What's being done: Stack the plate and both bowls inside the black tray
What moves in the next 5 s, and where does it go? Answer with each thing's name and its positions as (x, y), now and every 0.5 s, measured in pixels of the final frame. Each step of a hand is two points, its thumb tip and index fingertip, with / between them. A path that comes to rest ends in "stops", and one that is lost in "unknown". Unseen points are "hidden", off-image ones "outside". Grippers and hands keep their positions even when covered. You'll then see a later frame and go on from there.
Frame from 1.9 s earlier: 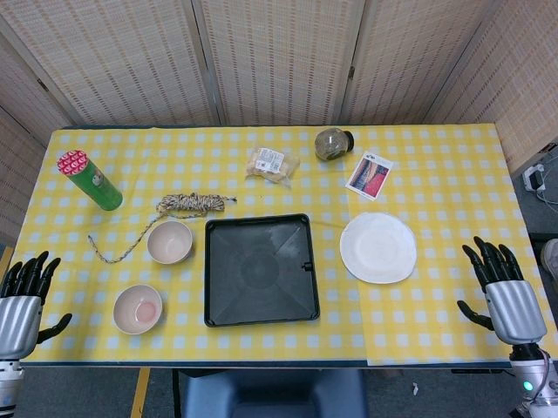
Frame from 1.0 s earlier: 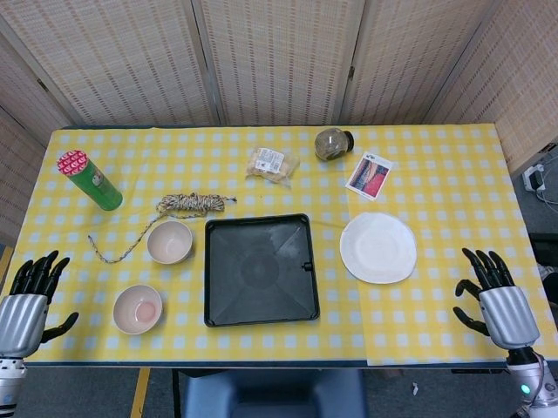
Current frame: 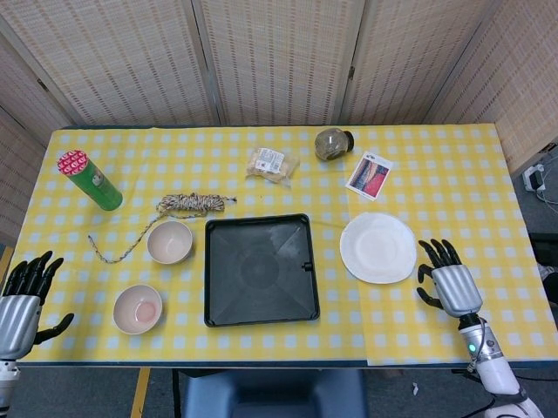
white plate: (378, 248) (378, 248) (378, 248) (378, 248) (378, 248) (378, 248) (380, 244) (379, 233) (322, 247) (268, 264) (251, 269)
left hand: (72, 315)/(62, 259) (73, 315)/(64, 259) (71, 315)/(61, 259) (71, 315)/(60, 260) (71, 316)/(61, 260) (71, 317)/(61, 261) (74, 318)/(65, 262) (74, 318)/(65, 262) (68, 316)/(56, 260) (62, 315)/(47, 259) (60, 315)/(45, 259)
right hand: (418, 289)/(421, 281) (412, 288)/(411, 276) (402, 282)/(401, 272) (401, 281)/(399, 273) (401, 283)/(398, 275) (395, 283)/(393, 273) (395, 278)/(396, 270) (396, 271)/(397, 264) (351, 283)/(347, 274) (304, 293)/(297, 285) (281, 289)/(273, 286)

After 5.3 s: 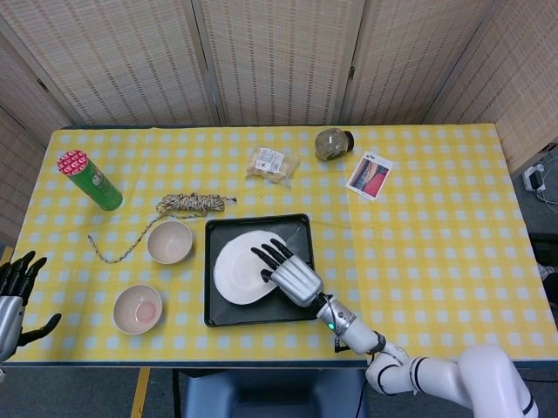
beige bowl with pink center: (138, 309) (138, 309) (138, 309) (138, 309) (138, 309) (138, 309) (138, 309) (138, 308) (140, 306) (152, 305) (175, 287)
left hand: (59, 315)/(45, 259) (63, 316)/(49, 260) (73, 321)/(64, 265) (95, 336)/(96, 281) (114, 345)/(121, 301) (127, 343)/(132, 316) (135, 344)/(138, 324) (138, 339)/(141, 325) (138, 332)/(139, 327) (139, 329)/(140, 325) (160, 313)/(162, 308)
right hand: (277, 286)/(266, 280) (293, 294)/(265, 264) (344, 302)/(320, 254) (415, 305)/(413, 250) (429, 306)/(432, 249) (426, 305)/(427, 249) (424, 306)/(424, 250) (422, 306)/(421, 251) stops

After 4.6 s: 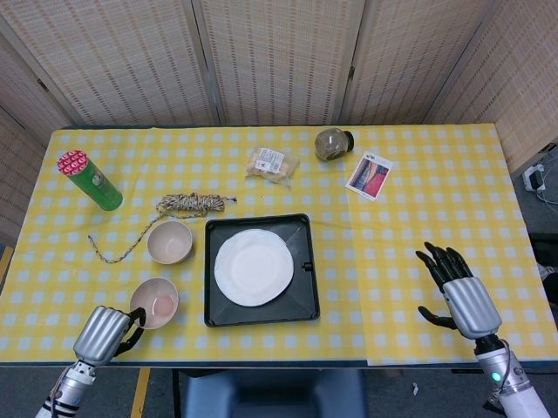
beige bowl with pink center: (154, 303) (182, 282) (223, 273) (250, 268) (257, 261) stops
left hand: (141, 328)/(142, 324) (167, 307)/(169, 303) (209, 293)/(211, 290) (236, 288)/(239, 283) (243, 281)/(245, 275) (241, 288)/(257, 259) (192, 282)/(202, 258) (166, 274)/(172, 253) (164, 270)/(169, 251) (168, 266)/(171, 256) (172, 264)/(173, 258)
right hand: (419, 307)/(417, 252) (421, 308)/(420, 252) (434, 305)/(437, 248) (450, 304)/(457, 247) (456, 304)/(464, 246) (455, 304)/(463, 246) (437, 309)/(439, 252) (422, 311)/(420, 254) (421, 310)/(418, 254) (426, 309)/(424, 252) (426, 310)/(423, 254)

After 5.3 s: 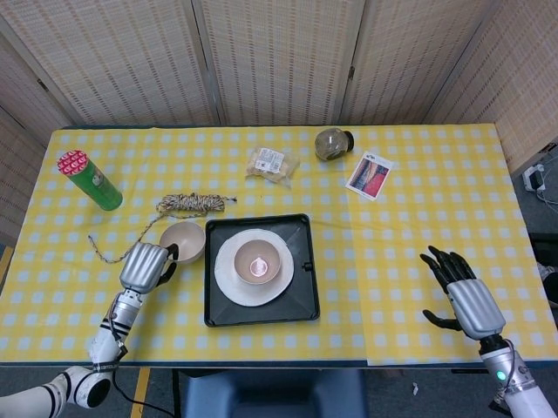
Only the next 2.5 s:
plain beige bowl: (182, 243) (201, 252) (237, 258) (255, 257) stops
left hand: (174, 264)/(175, 258) (187, 273)/(189, 269) (223, 281)/(225, 276) (240, 278)/(242, 272) (245, 279)/(248, 272) (241, 288)/(258, 252)
right hand: (425, 311)/(421, 255) (423, 317)/(419, 259) (429, 320)/(427, 261) (447, 317)/(451, 258) (456, 314)/(463, 254) (452, 315)/(456, 256)

